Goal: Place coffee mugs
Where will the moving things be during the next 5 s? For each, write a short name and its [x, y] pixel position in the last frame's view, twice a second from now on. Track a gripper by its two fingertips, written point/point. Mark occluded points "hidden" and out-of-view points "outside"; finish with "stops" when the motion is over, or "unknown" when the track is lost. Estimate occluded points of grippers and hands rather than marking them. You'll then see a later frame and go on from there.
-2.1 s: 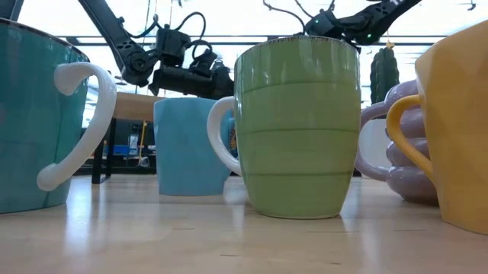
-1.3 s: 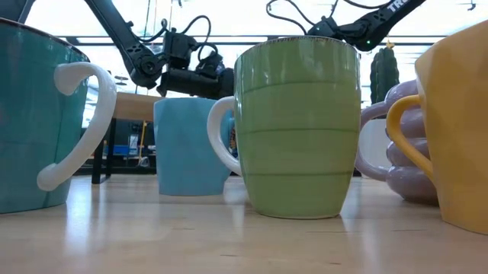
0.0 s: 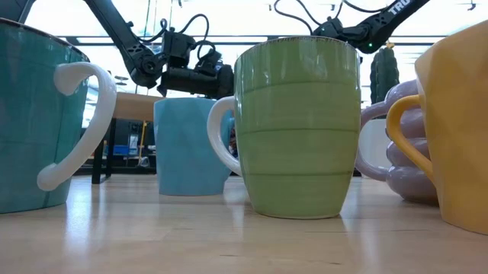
robot's left gripper: [244, 92]/[251, 87] [244, 92]/[252, 87] [244, 92]/[252, 88] [240, 93]/[247, 90] [233, 82]/[240, 79] [222, 70]/[228, 65] [211, 67]/[211, 60] [175, 68]/[161, 56] [165, 59]/[150, 44] [158, 73]/[139, 65] [159, 85]/[134, 81]
robot's right gripper: [272, 84]/[276, 88] [272, 86]/[277, 89] [271, 87]/[277, 90] [276, 78]/[280, 82] [284, 76]/[288, 77] [290, 52]/[293, 55] [290, 32]/[288, 40] [300, 18]/[296, 27] [299, 32]/[292, 42] [313, 32]/[305, 41] [317, 36]/[309, 44]

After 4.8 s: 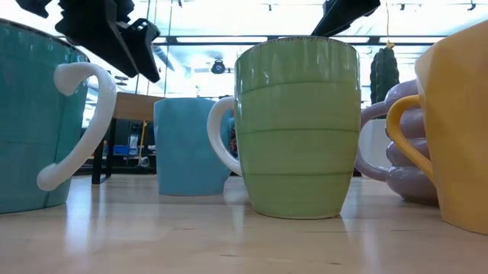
light blue mug: [194, 146] [194, 146] [194, 146] [193, 146] [187, 139] [178, 98] [220, 49] [248, 68] hidden hidden hidden
robot's left gripper: [157, 80]/[135, 74] [171, 77]/[146, 67] [192, 100]/[175, 94] [188, 120]/[182, 120] [166, 119]/[164, 119] [153, 75]/[150, 75] [212, 18]/[211, 18] [241, 41]/[240, 41] [238, 63]/[237, 63] [238, 63]/[237, 64] [239, 66]/[238, 67]
robot's right gripper: [317, 36]/[309, 44] [317, 36]/[309, 44] [316, 35]/[308, 44] [313, 34]/[306, 44] [313, 35]/[306, 44] [313, 38]/[306, 43] [322, 23]/[316, 34] [311, 27]/[307, 35] [295, 35]/[294, 45] [286, 33]/[282, 48] [269, 56]/[274, 58]

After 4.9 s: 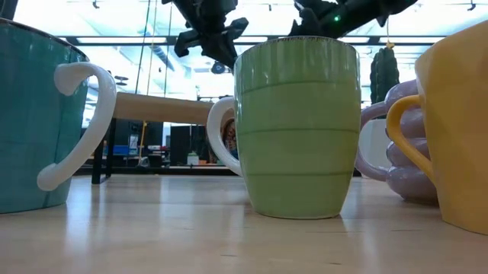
robot's left gripper: [238, 66]/[237, 67] [240, 68]/[239, 68] [239, 69]/[238, 69] [240, 68]/[237, 69] [244, 65]/[236, 69] [234, 41]/[229, 40] [220, 42]/[217, 40] [215, 31]/[214, 28] [215, 30]/[213, 26] [213, 33]/[211, 29] [215, 36]/[214, 33]
robot's right gripper: [270, 56]/[274, 60] [265, 58]/[270, 60] [262, 63]/[265, 64] [263, 63]/[265, 64] [263, 65]/[265, 65] [265, 68]/[268, 69] [275, 71]/[278, 72] [283, 73]/[286, 74] [285, 74]/[288, 75] [286, 79]/[292, 81] [281, 77]/[290, 81]

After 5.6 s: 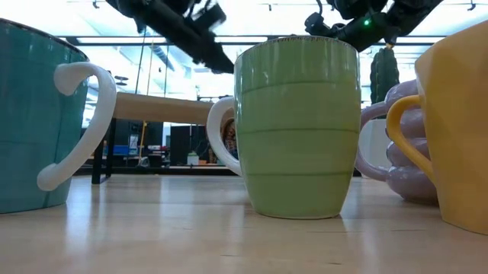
robot's left gripper: [238, 73]/[239, 74] [249, 88]/[251, 88] [252, 80]/[255, 81] [253, 78]/[255, 79] [246, 57]/[246, 55] [242, 54]/[239, 49] [234, 62]/[230, 58] [252, 73]/[246, 68] [278, 91]/[268, 85] [278, 113]/[273, 113] [262, 96]/[260, 96]
robot's right gripper: [282, 80]/[296, 84] [282, 78]/[296, 83] [281, 79]/[294, 84] [278, 70]/[290, 75] [282, 46]/[290, 53] [305, 45]/[308, 53] [308, 46]/[310, 55] [307, 49]/[310, 57] [313, 58]/[317, 64] [315, 59]/[318, 65] [317, 52]/[321, 59]

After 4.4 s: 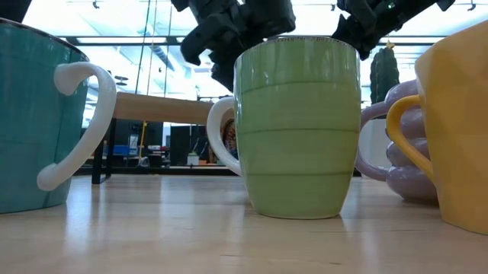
dark teal textured mug: hidden hidden [258, 62] [250, 53] [236, 72] [228, 82] [225, 83] [222, 88] [223, 88] stops
robot's left gripper: [276, 115]/[269, 114] [266, 110]/[264, 110] [238, 40]/[235, 40] [233, 45]/[231, 46] [225, 65]/[223, 66] [216, 69]/[214, 70] [212, 72]/[211, 73] [212, 80]/[211, 80] [214, 78]/[212, 79] [221, 75]/[215, 77] [221, 74]/[214, 78]
robot's right gripper: [314, 59]/[318, 65] [316, 57]/[319, 63] [322, 43]/[326, 51] [320, 44]/[324, 53] [319, 42]/[323, 50] [318, 39]/[322, 48] [316, 35]/[320, 44] [315, 34]/[320, 44] [315, 34]/[320, 44] [314, 30]/[318, 39] [314, 30]/[318, 40]

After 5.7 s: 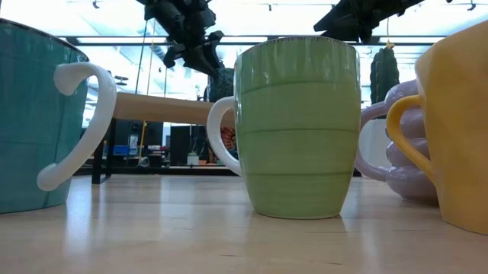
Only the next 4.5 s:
robot's left gripper: [222, 73]/[216, 76] [219, 53]/[214, 56] [199, 77]/[197, 77] [205, 91]/[204, 91] [208, 90]/[207, 91] [202, 49]/[202, 48] [208, 39]/[207, 37] [189, 41]/[186, 38] [167, 53]/[160, 50] [153, 50]/[142, 47]
robot's right gripper: [314, 30]/[318, 39] [314, 30]/[318, 39] [313, 26]/[316, 36] [312, 26]/[316, 36] [312, 25]/[316, 35] [306, 40]/[309, 49] [287, 43]/[290, 51] [287, 45]/[290, 57] [267, 37]/[269, 49] [267, 46]/[265, 60]

